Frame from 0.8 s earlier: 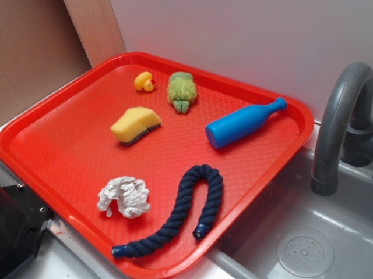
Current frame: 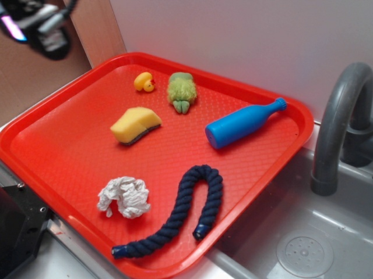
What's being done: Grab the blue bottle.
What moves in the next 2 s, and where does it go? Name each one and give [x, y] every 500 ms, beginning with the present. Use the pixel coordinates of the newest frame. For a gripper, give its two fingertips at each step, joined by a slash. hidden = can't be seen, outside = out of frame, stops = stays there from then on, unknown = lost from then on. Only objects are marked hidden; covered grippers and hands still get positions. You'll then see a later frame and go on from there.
robot's right gripper: [37, 38]/[63, 48] [134, 53]/[169, 68] [194, 78]/[229, 96] [223, 112]/[258, 130] [225, 129]/[252, 145]

